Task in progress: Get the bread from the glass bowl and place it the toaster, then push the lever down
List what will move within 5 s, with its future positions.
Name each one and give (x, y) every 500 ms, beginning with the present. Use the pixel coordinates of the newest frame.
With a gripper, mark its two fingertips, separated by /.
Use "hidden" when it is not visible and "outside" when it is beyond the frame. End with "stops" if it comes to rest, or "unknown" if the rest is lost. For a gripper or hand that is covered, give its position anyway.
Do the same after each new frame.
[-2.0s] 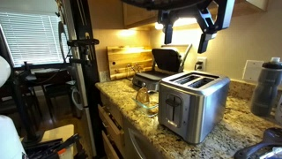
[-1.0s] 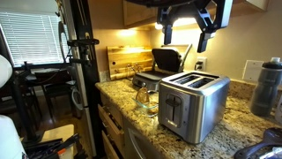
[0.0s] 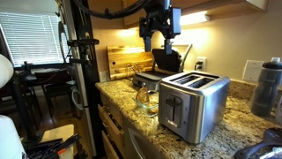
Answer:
gripper: (167, 54)/(149, 52) (165, 55)/(147, 53) (164, 57)/(147, 55) (154, 56)/(142, 55) (146, 56)/(136, 54) (134, 58)/(127, 56) (132, 61)/(125, 59) (132, 61)/(125, 59) (134, 67)/(126, 65) (138, 77)/(130, 74) (140, 85)/(132, 81)

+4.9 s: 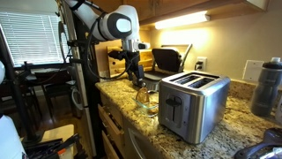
slice of bread: (142, 97) (142, 97) (142, 97) (143, 97) (143, 97) (144, 96) (145, 87) (154, 77) (167, 66) (178, 61) (182, 65)
gripper: (140, 85)/(132, 80) (141, 89)/(133, 84) (146, 91)/(137, 86) (146, 94)/(141, 91) (148, 91)/(146, 90) (148, 90)/(147, 89) (149, 83)/(148, 83) (157, 72)/(156, 72) (172, 59)/(170, 59) (184, 53)/(182, 53) (187, 58)/(185, 59)

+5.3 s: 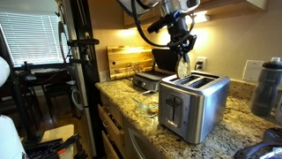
slice of bread: (183, 68) (185, 75) (187, 83) stops
gripper: (187, 62)/(185, 62) (190, 66)/(187, 66) (196, 70)/(186, 71) (194, 73)/(175, 73) (186, 65)/(167, 65) (186, 62)/(166, 62) (186, 62)/(166, 62) (192, 53)/(171, 54) (189, 43)/(167, 46) (176, 55)/(158, 55) (175, 61)/(158, 60)

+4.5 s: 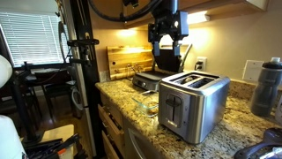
gripper: (176, 56)/(158, 56) (175, 61)/(158, 60) (179, 62)/(161, 61) (183, 73)/(164, 69) (175, 86)/(166, 81) (171, 90)/(170, 90) (167, 95)/(166, 94) (166, 93)/(166, 92) (169, 97)/(168, 96) (170, 100)/(169, 99) (171, 101)/(170, 100)

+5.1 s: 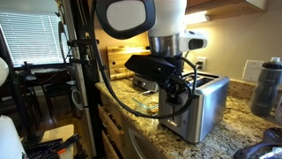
black toaster lever: (172, 103) (172, 109) hidden (174, 106) stops
gripper: (171, 101)/(170, 100) (167, 107)/(166, 106) (160, 114)/(159, 114) (161, 115)/(153, 110) (171, 101)/(153, 91) (175, 89)/(155, 79) (176, 89)/(156, 79) (182, 97)/(163, 89) (178, 102)/(169, 98) (174, 108)/(173, 107) (174, 108)/(172, 107)

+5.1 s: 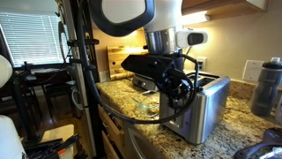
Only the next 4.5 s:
black toaster lever: (174, 106) (174, 106) (174, 106) (174, 109) (174, 115) (174, 117) stops
gripper: (174, 107)/(173, 106) (170, 101)/(170, 100) (173, 104)/(172, 104) (174, 107)/(173, 107) (173, 114)/(172, 114) (173, 117)/(172, 117) (175, 117)/(173, 116) (190, 123)/(175, 118) (192, 104)/(164, 96) (182, 88)/(156, 82)

